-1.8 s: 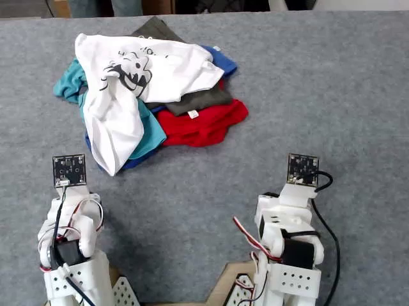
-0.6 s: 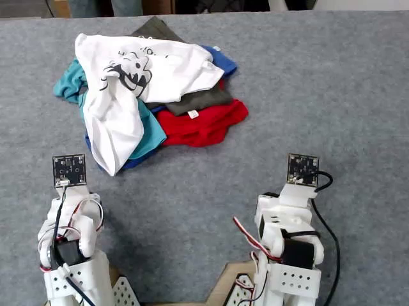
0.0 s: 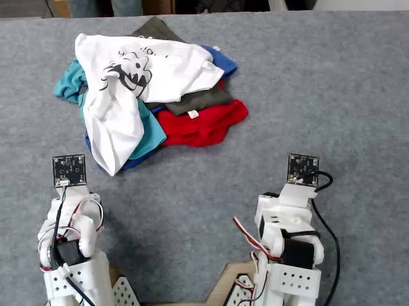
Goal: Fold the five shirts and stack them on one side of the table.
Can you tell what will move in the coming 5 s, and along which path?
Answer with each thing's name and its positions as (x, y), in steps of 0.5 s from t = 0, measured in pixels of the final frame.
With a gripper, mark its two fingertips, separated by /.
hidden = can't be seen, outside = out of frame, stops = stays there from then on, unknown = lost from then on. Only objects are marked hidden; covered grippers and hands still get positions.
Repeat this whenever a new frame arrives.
white printed shirt: (136, 85) (136, 85) (136, 85) (136, 85) (136, 85) (135, 85) (137, 96) (161, 112) (214, 150) (215, 153) (219, 156)
teal shirt: (112, 108) (112, 108) (112, 108) (112, 108) (111, 108) (111, 108) (110, 117) (115, 124) (173, 191) stops
left gripper: (82, 204)/(88, 204) (88, 201)/(96, 201) (84, 185)/(103, 182) (90, 163)/(108, 159) (99, 139)/(112, 135) (107, 115)/(116, 111) (120, 143)/(127, 143) (176, 163)/(181, 166) (268, 193)/(272, 198) (174, 178)/(196, 186) (99, 168)/(129, 175)
right gripper: (268, 194)/(289, 201) (244, 195)/(268, 196) (230, 178)/(257, 179) (224, 159)/(252, 160) (220, 141)/(249, 140) (216, 122)/(246, 121) (224, 116)/(252, 113) (294, 108)/(325, 108) (334, 124)/(361, 131) (263, 133)/(282, 133) (211, 138)/(223, 134)

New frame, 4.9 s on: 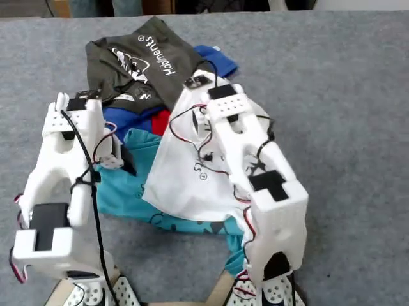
white printed shirt: (216, 156) (229, 156) (267, 161) (305, 165) (312, 166) stops
teal shirt: (174, 190) (174, 190) (183, 191) (193, 192) (184, 151) (169, 99) (157, 97) (145, 97) (129, 99) (85, 107) (42, 115)
left gripper: (99, 167)/(135, 175) (97, 172)/(104, 175) (133, 174)/(147, 178) (169, 175)/(191, 182) (153, 122)/(169, 127) (125, 56)/(131, 56) (142, 73)/(165, 77) (142, 78)/(162, 82) (134, 77)/(142, 79) (137, 84)/(155, 92) (141, 91)/(169, 106)
right gripper: (206, 140)/(219, 135) (233, 131)/(240, 129) (275, 131)/(281, 131) (318, 131)/(323, 133) (324, 132)/(330, 134) stops

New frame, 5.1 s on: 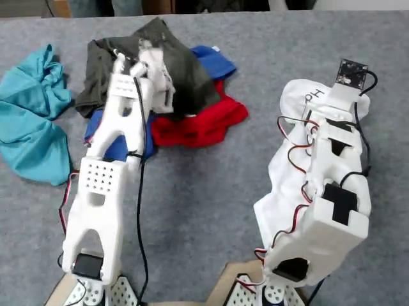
white printed shirt: (310, 167) (310, 167) (310, 167) (310, 167) (310, 167) (310, 167) (307, 167) (233, 128) (246, 128) (279, 138) (281, 140)
teal shirt: (33, 117) (33, 117) (32, 120) (30, 124) stops
dark olive shirt: (148, 74) (134, 72) (46, 64) (40, 65) (66, 68) (65, 68) (74, 68) stops
royal blue shirt: (153, 105) (149, 103) (72, 97) (47, 106) (56, 113) stops
red shirt: (189, 116) (181, 113) (170, 108) (165, 106) (161, 105) (96, 84) (48, 100) (42, 107) stops
left gripper: (142, 92)/(171, 108) (140, 87)/(150, 91) outside (125, 76)/(157, 86) (139, 85)/(155, 90) (57, 72)/(63, 69) outside outside outside (114, 177)/(149, 181) (116, 182)/(150, 188)
right gripper: (322, 133)/(328, 135) (322, 133)/(328, 135) (322, 133)/(328, 135) (322, 133)/(328, 135) (322, 133)/(328, 135) (322, 133)/(328, 135) (319, 123)/(324, 125) (230, 70)/(236, 68) (265, 91)/(272, 91) (329, 126)/(338, 130) (333, 138)/(353, 141)

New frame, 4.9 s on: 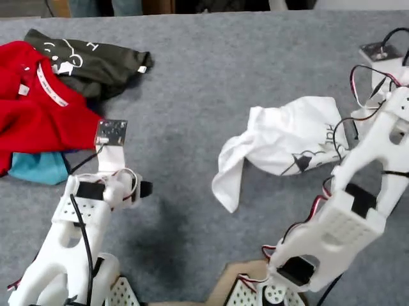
white printed shirt: (281, 140) (281, 140) (273, 142) (243, 127) (176, 97) (249, 142) (262, 163) (259, 160) (256, 157) (211, 135) (178, 150)
left gripper: (117, 182)/(151, 189) (110, 185)/(144, 186) (110, 185)/(141, 189) (110, 185)/(139, 189) (110, 185)/(139, 189) (110, 185)/(139, 189) (135, 153)/(169, 159) (175, 146)/(195, 150) (214, 139)/(220, 142) (160, 111)/(166, 113) (115, 147)/(121, 148)
right gripper: (355, 135)/(374, 140) (246, 150)/(268, 145) (221, 161)/(231, 157) (220, 122)/(227, 120) (185, 67)/(192, 64) (298, 128)/(304, 129) (335, 171)/(351, 180) (315, 178)/(334, 178) (295, 186)/(316, 175) (307, 157)/(321, 153) (278, 137)/(294, 134)

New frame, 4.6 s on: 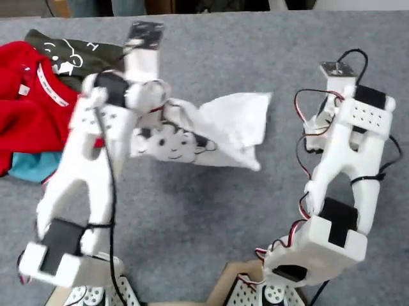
white printed shirt: (201, 131) (172, 154) (144, 168) (134, 172) (136, 173) (137, 173) (137, 173) (137, 173) (136, 172) (147, 158) (185, 128)
left gripper: (148, 105)/(155, 106) (106, 158)/(113, 158) (74, 178)/(81, 178) (65, 179)/(71, 178) (70, 180)/(76, 178) (73, 180)/(79, 178) (73, 180)/(79, 178) (73, 180)/(79, 178) (72, 175)/(78, 174) (71, 146)/(90, 141) (110, 131)/(143, 129)
right gripper: (309, 150)/(323, 148) (270, 134)/(286, 131) (226, 126)/(242, 122) (207, 126)/(220, 124) (208, 128)/(219, 127) (209, 131)/(220, 129) (211, 133)/(220, 130) (212, 134)/(219, 131) (212, 134)/(217, 132) (224, 110)/(230, 107) (262, 48)/(268, 45)

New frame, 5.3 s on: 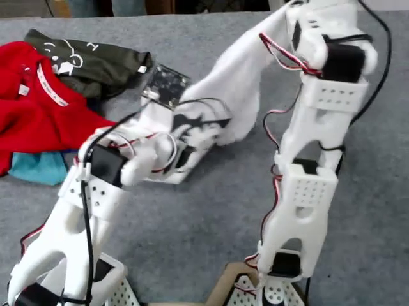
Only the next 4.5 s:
white printed shirt: (214, 105) (208, 109) (185, 116) (191, 134) (196, 136) (201, 138) (204, 138) (202, 134) (191, 106) (168, 99)
left gripper: (161, 140)/(190, 153) (112, 133)/(144, 140) (43, 127)/(77, 124) (71, 125)/(104, 127) (105, 130)/(136, 136) (140, 135)/(169, 145) (168, 139)/(192, 150) (171, 140)/(180, 144) (157, 89)/(163, 91) (134, 61)/(141, 62)
right gripper: (291, 6)/(297, 4) (249, 2)/(258, 0) (207, 7)/(221, 5) (231, 22)/(238, 20) (251, 43)/(257, 42) (270, 65)/(276, 65) (286, 82)/(291, 83) (286, 82)/(291, 83) (284, 83)/(290, 84) (279, 77)/(284, 78)

